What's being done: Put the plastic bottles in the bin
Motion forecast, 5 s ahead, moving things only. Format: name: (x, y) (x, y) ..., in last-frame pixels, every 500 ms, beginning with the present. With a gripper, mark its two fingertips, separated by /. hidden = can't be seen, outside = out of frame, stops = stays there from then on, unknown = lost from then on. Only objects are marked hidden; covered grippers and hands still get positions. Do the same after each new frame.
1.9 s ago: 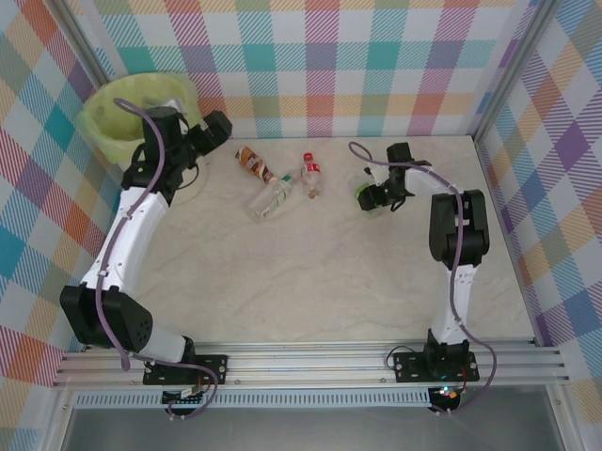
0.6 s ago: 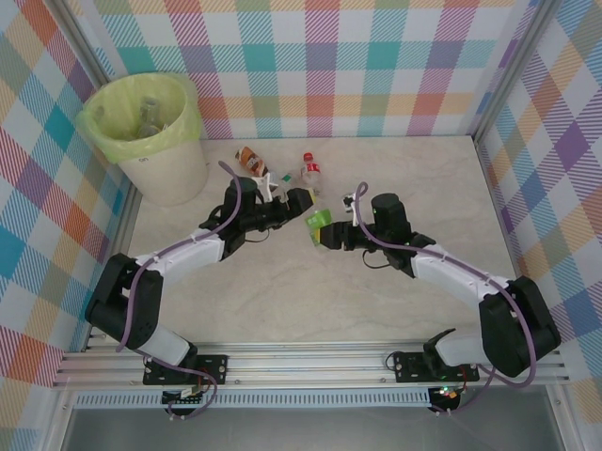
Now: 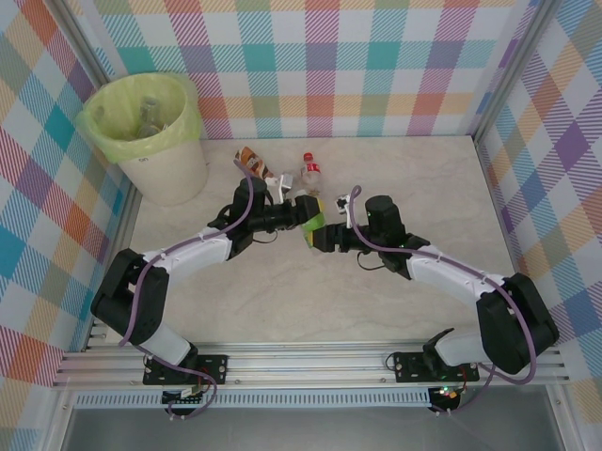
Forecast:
bottle with lime green label: (311, 221) (294, 214) (232, 167) hidden hidden hidden hidden (120, 131) stops
clear bottle with white label and green neck: (270, 198) (270, 198) (270, 198) (270, 198) (270, 198) (270, 198) (270, 198) (270, 198) (270, 198) (270, 184) (257, 149)
robot's left gripper: (313, 213)/(324, 208) (285, 199)/(299, 193) (209, 153)/(230, 146) (138, 97)/(160, 83) (104, 98)/(125, 85) (99, 119)/(134, 100) (160, 134)/(194, 118) (234, 183)/(266, 186) (243, 202)/(271, 208) (251, 205)/(270, 210) (246, 168)/(265, 172)
robot's right gripper: (308, 236)/(320, 233) (312, 227)/(334, 219) (338, 215)/(367, 217) (343, 217)/(374, 220) (345, 217)/(375, 220) (344, 219)/(375, 222) (335, 216)/(365, 220) (334, 215)/(364, 218) stops

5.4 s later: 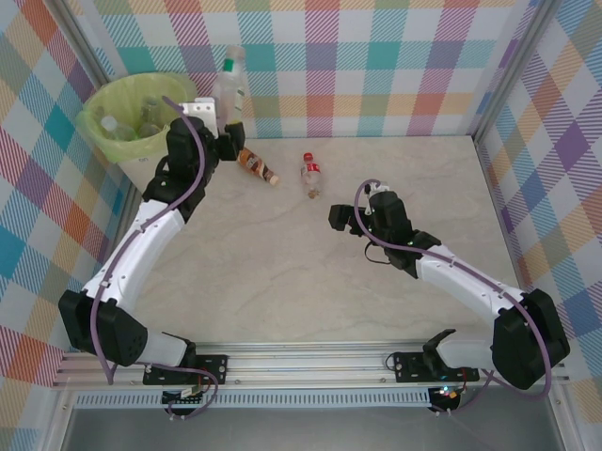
clear bottle with white label and green neck: (229, 94) (136, 59) hidden hidden (146, 127) stops
brown coffee bottle: (255, 165) (255, 165) (255, 165) (255, 165) (255, 165) (257, 165) (259, 165) (261, 164) (264, 165) (265, 149) (265, 118)
robot's left gripper: (211, 125)/(235, 124) (131, 96)/(153, 85) (144, 107)/(170, 89) (166, 115)/(197, 97) (218, 142)/(250, 129) (239, 170)/(266, 154) (247, 174)/(271, 159) (254, 175)/(273, 166) (259, 175)/(272, 172) (268, 165)/(279, 164) (282, 130)/(295, 130)
robot's right gripper: (335, 210)/(365, 213) (335, 210)/(365, 212) (338, 207)/(369, 210) (341, 211)/(372, 214) (340, 214)/(371, 217) (340, 215)/(372, 217) (351, 214)/(384, 217) (355, 217)/(388, 219) stops

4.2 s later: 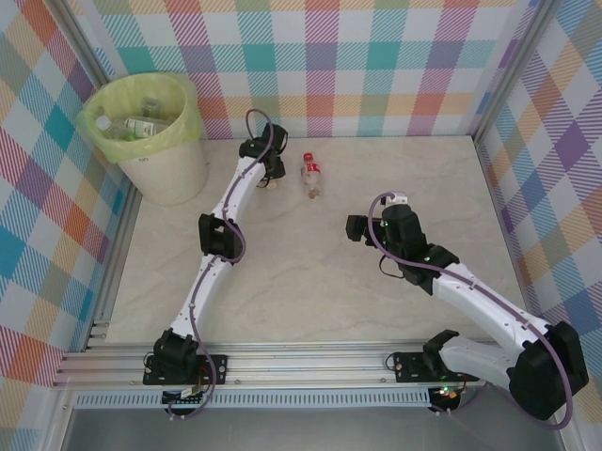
brown coffee bottle: (265, 165) (265, 134) (264, 103) hidden hidden hidden hidden (155, 107) (155, 108) (155, 108) hidden
cola bottle with red cap: (311, 176) (311, 176) (311, 176) (311, 176) (311, 176) (311, 176) (311, 176) (318, 180) (299, 191) (280, 199) (228, 152)
robot's left gripper: (263, 175)/(274, 173) (277, 152)/(289, 152) (269, 112)/(282, 111) (169, 102)/(184, 98) (138, 84)/(163, 67) (135, 104)/(168, 83) (132, 123)/(166, 99) (204, 181)/(231, 162) (257, 208)/(271, 190) (281, 202)/(292, 192) (246, 145)/(259, 137)
robot's right gripper: (354, 219)/(386, 221) (354, 218)/(387, 220) (353, 222)/(385, 223) (336, 210)/(368, 209) (323, 200)/(354, 196) (303, 189)/(332, 184) (300, 192)/(321, 190) (312, 200)/(326, 199) (304, 220)/(314, 217) (287, 228)/(295, 223) (292, 215)/(313, 204)

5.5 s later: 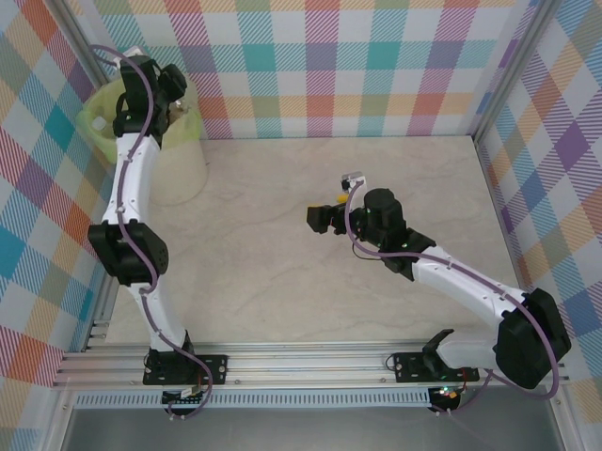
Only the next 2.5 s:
robot's left gripper: (152, 85)/(170, 74) (134, 107)/(162, 88) (113, 103)/(145, 82) (135, 187)/(163, 165) (153, 254)/(181, 235) (189, 228)/(219, 223)
robot's right gripper: (309, 208)/(336, 199) (317, 208)/(347, 202) (355, 201)/(390, 200) (401, 208)/(437, 213) (398, 217)/(430, 219) (399, 221)/(430, 222)

